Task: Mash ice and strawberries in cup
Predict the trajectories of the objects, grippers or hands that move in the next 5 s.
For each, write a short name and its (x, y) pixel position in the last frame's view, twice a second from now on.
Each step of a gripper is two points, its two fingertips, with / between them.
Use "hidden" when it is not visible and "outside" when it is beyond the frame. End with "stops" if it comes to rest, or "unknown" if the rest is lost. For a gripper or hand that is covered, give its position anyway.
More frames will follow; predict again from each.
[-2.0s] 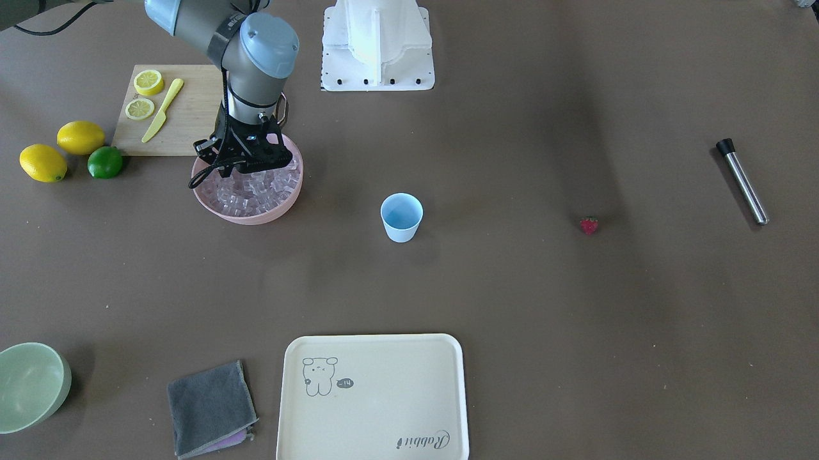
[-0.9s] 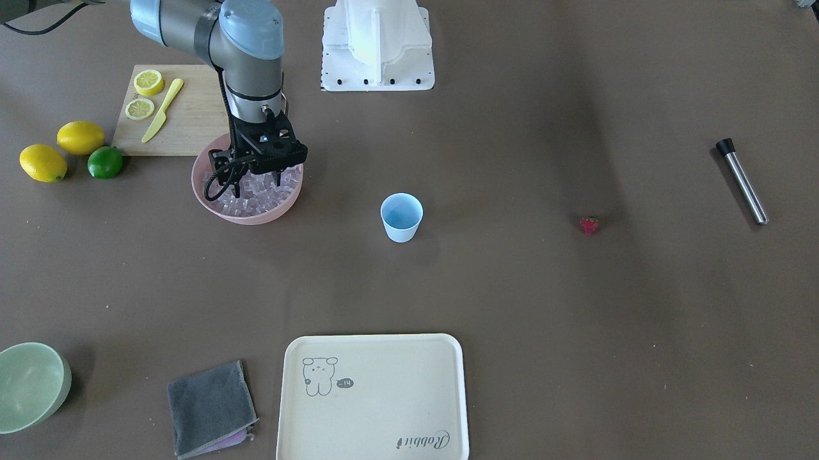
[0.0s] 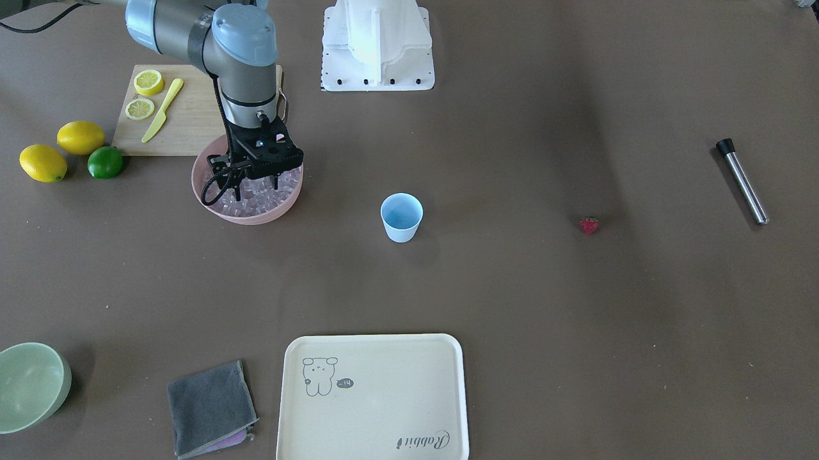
clear ice cube: (257, 185) (257, 185) (257, 185) (257, 185) (257, 183) (257, 182) (306, 187) (363, 193) (399, 205) (413, 211) (399, 210)
robot's right gripper: (273, 190)/(239, 200) (267, 184)/(234, 193) (271, 179)/(241, 188) (270, 179)/(246, 187) (265, 182)/(253, 185) (263, 180)/(251, 184) (290, 175)/(277, 178) (364, 186)/(351, 188) (421, 205)/(409, 207) (425, 208)/(413, 211) (406, 208)/(394, 210)

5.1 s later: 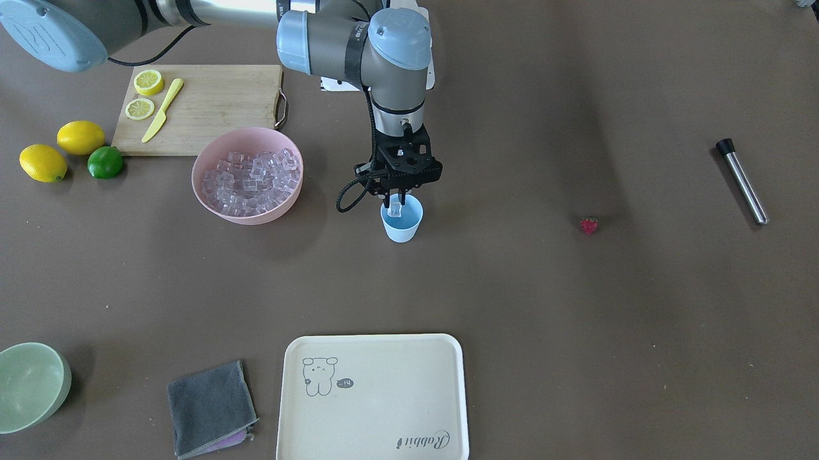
robot's right gripper: (402, 206)/(390, 209) (402, 202)/(390, 205) (408, 198)/(392, 201) (415, 187)/(371, 196) (337, 180)/(287, 189) (283, 178)/(232, 182) (276, 173)/(226, 175) (280, 168)/(235, 170) (278, 170)/(242, 171) (271, 171)/(244, 172) (269, 175)/(245, 176)

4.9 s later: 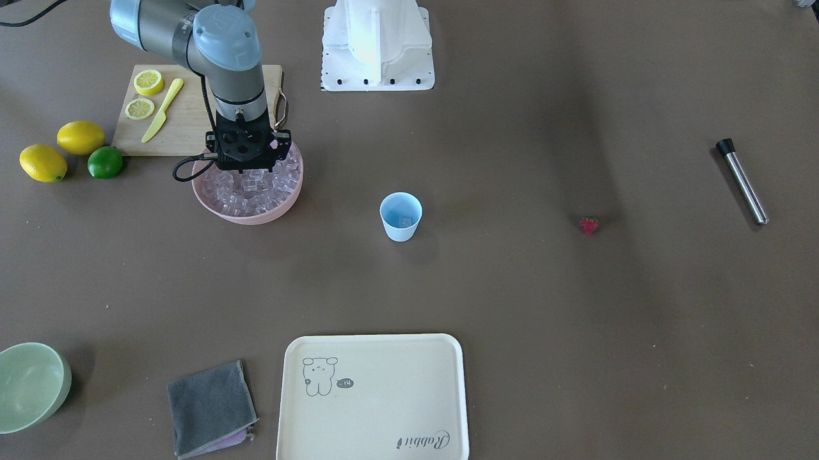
clear ice cube: (256, 174) (254, 182) (274, 179) (299, 176) (355, 193) (407, 211) (406, 216) stops
robot's right gripper: (270, 173)/(244, 174) (270, 180)/(250, 181) (267, 179)/(254, 180) (303, 177)/(289, 178) (391, 204)/(378, 205) (415, 213)/(402, 214) (414, 213)/(401, 214) (424, 206)/(387, 210) (363, 181)/(314, 185) (275, 164)/(225, 164) (268, 143)/(222, 142)

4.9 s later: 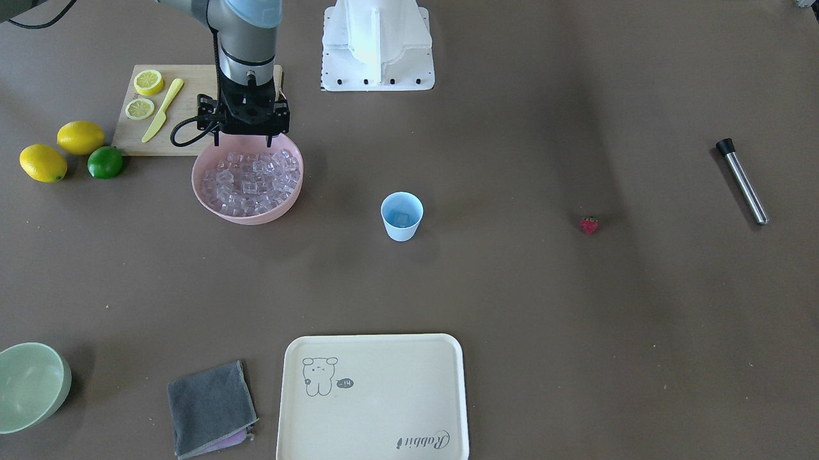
robot's right gripper: (267, 147)/(220, 145) (264, 144)/(221, 144) (260, 151)/(220, 152) (258, 154)/(222, 156) (255, 158)/(221, 160) (250, 161)/(218, 163) (246, 163)/(222, 165) (244, 167)/(220, 169) (258, 189)/(231, 190) (264, 200)/(237, 201) (270, 202)/(243, 203)

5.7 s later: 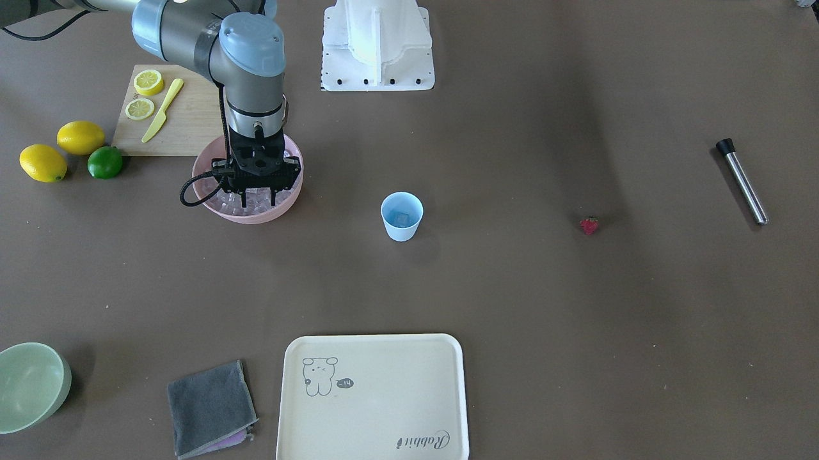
clear ice cube: (260, 203) (259, 205) (264, 203) (271, 200) (295, 198) (362, 198) (381, 202) (394, 207) (406, 212) (402, 218) (402, 218)
robot's right gripper: (272, 205)/(245, 207) (270, 209)/(245, 211) (271, 206)/(253, 209) (270, 203)/(259, 205) (294, 198)/(283, 200) (367, 197)/(355, 198) (411, 190)/(399, 191) (415, 205)/(404, 206) (413, 211)/(401, 213) (415, 206)/(374, 212) (323, 221)/(269, 234)

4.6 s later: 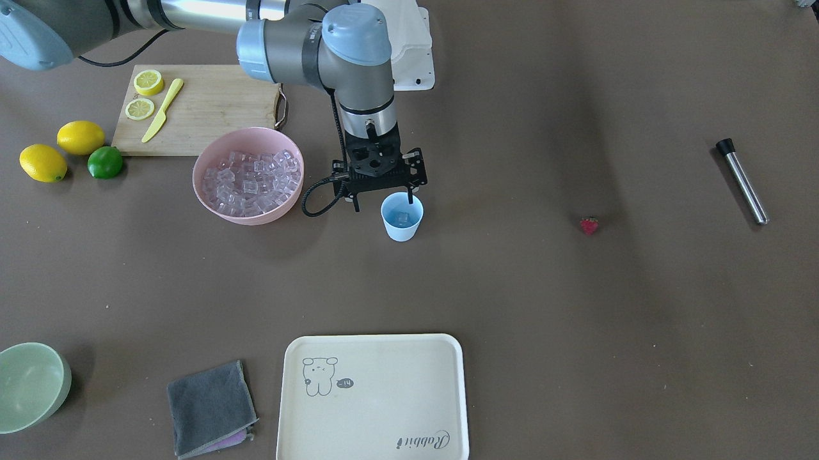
robot's left gripper: outside outside (775, 189)/(730, 189) (720, 195)/(677, 199) (650, 209)/(605, 210) (646, 209)/(602, 209) (616, 213)/(573, 211) (612, 225)/(570, 221) (610, 231)/(583, 229) (603, 229)/(585, 228) (600, 228)/(587, 227)
robot's right gripper: (408, 207)/(364, 213) (303, 226)/(248, 240) (136, 249)/(71, 274) outside outside outside outside stops

